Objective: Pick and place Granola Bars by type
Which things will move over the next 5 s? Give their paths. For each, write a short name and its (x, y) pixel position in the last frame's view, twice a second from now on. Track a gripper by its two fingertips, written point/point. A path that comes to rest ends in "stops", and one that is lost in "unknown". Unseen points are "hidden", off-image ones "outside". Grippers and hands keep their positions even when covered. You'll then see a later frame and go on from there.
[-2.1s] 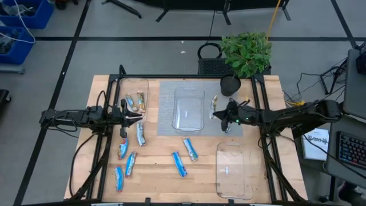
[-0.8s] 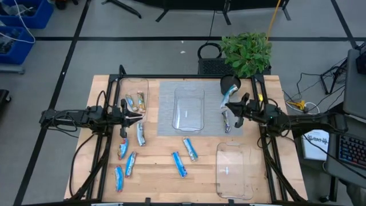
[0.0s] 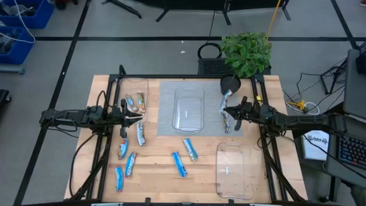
blue granola bar: (225, 101) (218, 104) (205, 108) (194, 113) (185, 119) (182, 124) (183, 134) (185, 139) stops
robot's left gripper: (142, 116)/(142, 118) (142, 115)/(142, 118) (141, 113)/(141, 116) (141, 112)/(141, 115) (143, 112)/(143, 114) (155, 111)/(154, 120) (170, 124)/(166, 131) (182, 121)/(179, 128) (179, 128)/(174, 134) (181, 126)/(177, 133) (181, 130)/(177, 136)
robot's right gripper: (224, 107)/(224, 107) (217, 108)/(217, 108) (203, 111)/(203, 111) (195, 118)/(195, 118) (187, 123)/(187, 123) (184, 128)/(184, 128) (186, 140)/(186, 140) (188, 144)/(188, 144) stops

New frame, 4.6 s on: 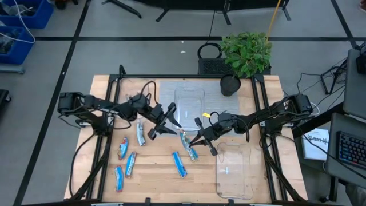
blue granola bar: (185, 141) (185, 141) (185, 141) (185, 141) (185, 142) (184, 142) (175, 133) (165, 124) (156, 114) (145, 105) (140, 102)
robot's left gripper: (181, 128)/(176, 134) (183, 129)/(179, 135) (187, 137)/(182, 142) (186, 137)/(181, 143) (183, 139)/(182, 140) (183, 135)/(182, 136) (176, 125)/(176, 126) (169, 119)/(169, 120) (156, 110)/(156, 111) (144, 98)/(145, 100) (139, 95)/(139, 96)
robot's right gripper: (188, 144)/(188, 144) (188, 144)/(188, 144) (188, 144)/(188, 144) (188, 144)/(188, 144) (188, 144)/(188, 144) (188, 143)/(187, 143) (186, 136)/(185, 135) (190, 130)/(190, 130) (209, 115)/(209, 115) (215, 116)/(215, 116) (220, 114)/(220, 114)

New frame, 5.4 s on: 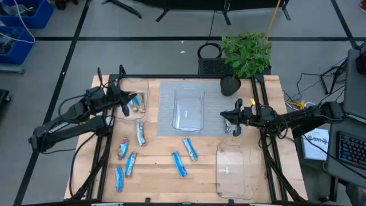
blue granola bar: (136, 100) (131, 99) (130, 102) (132, 106) (133, 108) (136, 109) (140, 109) stops
robot's left gripper: (136, 92)/(136, 93) (130, 89)/(130, 90) (130, 93)/(130, 93) (133, 98)/(134, 98) (133, 99)/(134, 100) (134, 99)/(137, 100) (134, 94)/(140, 97) (150, 99)/(150, 107) (145, 97)/(146, 106) (137, 93)/(140, 100) (132, 91)/(136, 98)

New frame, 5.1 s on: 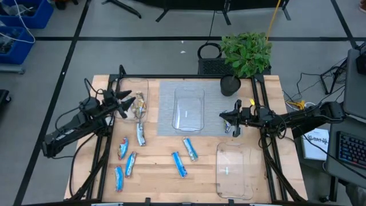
robot's left gripper: (132, 91)/(135, 98) (131, 91)/(136, 98) (137, 95)/(141, 101) (142, 104)/(144, 111) (144, 108)/(146, 116) stops
robot's right gripper: (220, 115)/(220, 115) (220, 115)/(220, 115) (220, 115)/(220, 115) (220, 117)/(220, 116) (219, 119)/(219, 119) (207, 135)/(207, 135) (187, 143)/(187, 143) (187, 151)/(187, 150) (193, 155)/(193, 154) (190, 157)/(192, 154) (191, 154)/(191, 154)

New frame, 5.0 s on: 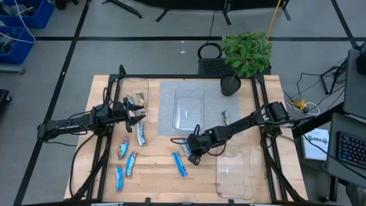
blue granola bar: (187, 149) (180, 153) (177, 149) (174, 145) stops
robot's left gripper: (144, 107)/(145, 116) (144, 107)/(145, 116) (144, 107)/(145, 116) (144, 107)/(145, 116) (144, 107)/(145, 115) (144, 108)/(146, 116) (144, 108)/(146, 116) (144, 108)/(146, 116) (145, 110)/(146, 117) (146, 115)/(146, 122) (148, 112)/(148, 120)
robot's right gripper: (191, 154)/(191, 154) (185, 155)/(185, 155) (180, 147)/(180, 147) (181, 139)/(181, 139) (177, 147)/(176, 143) (171, 144)/(169, 138) (172, 145)/(170, 140) (176, 150)/(176, 150) (180, 146)/(180, 146) (192, 140)/(192, 140) (218, 121)/(218, 121)

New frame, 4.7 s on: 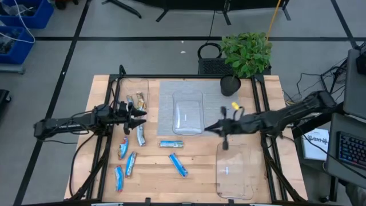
blue granola bar: (172, 144) (172, 144) (172, 144) (172, 144) (172, 144) (172, 144) (172, 144) (171, 146) (170, 148) (168, 149) (161, 140)
robot's left gripper: (147, 114)/(146, 121) (149, 112)/(148, 120) (157, 114)/(158, 123) (159, 128)/(158, 137) (158, 135)/(158, 144) (161, 138)/(161, 147) (164, 140)/(164, 148) (165, 141)/(165, 148) (165, 146)/(165, 146) (163, 147)/(163, 147) (157, 136)/(157, 136)
robot's right gripper: (205, 128)/(205, 128) (221, 116)/(221, 116) (225, 115)/(225, 115) (226, 113)/(226, 113) stops

